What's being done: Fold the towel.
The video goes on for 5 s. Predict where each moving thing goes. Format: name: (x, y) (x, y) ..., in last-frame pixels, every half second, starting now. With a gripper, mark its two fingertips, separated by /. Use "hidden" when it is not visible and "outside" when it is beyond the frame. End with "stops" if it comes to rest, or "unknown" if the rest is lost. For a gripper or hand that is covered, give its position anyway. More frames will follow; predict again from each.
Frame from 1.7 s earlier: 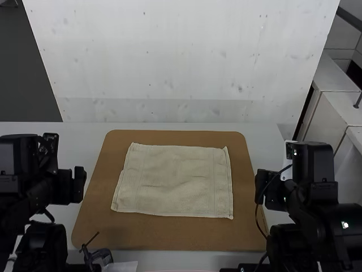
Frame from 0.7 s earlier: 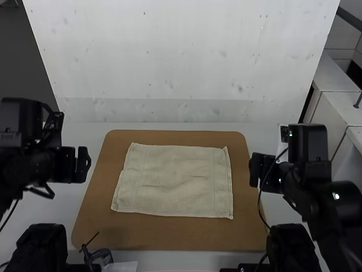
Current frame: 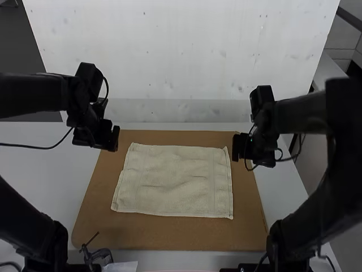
beige towel: (175, 181) (175, 181) (175, 181) (175, 181) (175, 181) (175, 181) (175, 181) (175, 171) (174, 159) (175, 166) (175, 171)
left gripper: (103, 144)/(117, 148) (104, 141)/(118, 146) (105, 139)/(119, 143) (108, 146)/(130, 152) (116, 144)/(138, 149) (124, 146)/(137, 149) (131, 150)/(135, 151) (129, 145)/(131, 146) (124, 137)/(126, 138) (122, 152)/(125, 153) (122, 159)/(125, 159)
right gripper: (234, 159)/(248, 160) (228, 156)/(240, 157) (222, 152)/(232, 153) (221, 151)/(225, 152) (221, 151)/(224, 152) (221, 152)/(224, 152) (221, 152)/(223, 153) (220, 141)/(223, 141) (219, 126)/(222, 126) (222, 138)/(224, 138) (223, 143)/(226, 144)

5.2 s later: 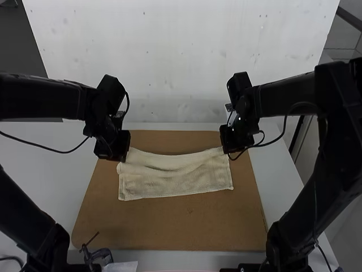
beige towel: (175, 173) (175, 176) (175, 178) (175, 178) (175, 178) (175, 179) (175, 180) (175, 181) (174, 181) (198, 178) (226, 174)
left gripper: (122, 160)/(125, 161) (121, 167)/(124, 167) (120, 173)/(123, 173) (120, 174)/(123, 175) (120, 175)/(123, 176) (120, 177)/(123, 178) (115, 176)/(126, 176) (109, 168)/(126, 169) (105, 162)/(122, 162) (105, 164)/(122, 164) (105, 165)/(122, 165)
right gripper: (224, 150)/(227, 150) (226, 156)/(229, 157) (227, 163)/(230, 164) (225, 161)/(228, 162) (222, 159)/(225, 160) (221, 162)/(226, 162) (220, 160)/(232, 160) (221, 170)/(235, 171) (223, 177)/(227, 177) (248, 173)/(252, 175) (275, 172)/(279, 173)

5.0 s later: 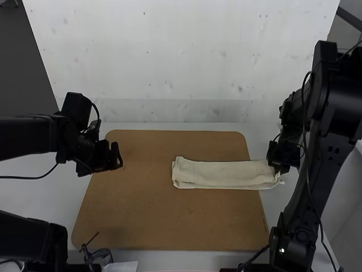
beige towel: (226, 174) (212, 173) (202, 172) (199, 172) stops
left gripper: (105, 165)/(122, 165) (106, 164)/(123, 164) (106, 165)/(123, 165) (106, 167)/(123, 167) (106, 167)/(123, 167) (106, 167)/(123, 167) (106, 167)/(123, 167) (104, 163)/(121, 163) (99, 158)/(115, 157) (91, 153)/(108, 150) (84, 147)/(102, 144)
right gripper: (275, 172)/(279, 173) (226, 167)/(230, 167) (190, 165)/(193, 165) (173, 167)/(188, 164) (186, 138)/(190, 138) (177, 167)/(180, 167) (174, 165)/(181, 164) (193, 143)/(211, 143) (243, 141)/(258, 144) (247, 141)/(262, 144) (251, 142)/(266, 144)

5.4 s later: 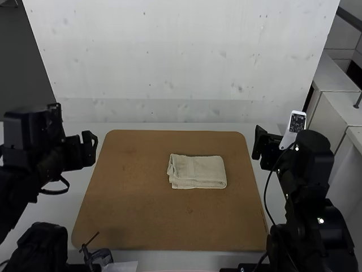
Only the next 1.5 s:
left gripper: (78, 143)/(96, 138) (78, 153)/(91, 150) (78, 163)/(86, 162) (79, 169)/(83, 169)
right gripper: (255, 142)/(269, 144) (256, 152)/(266, 154) (257, 163)/(263, 164) (257, 169)/(261, 169)

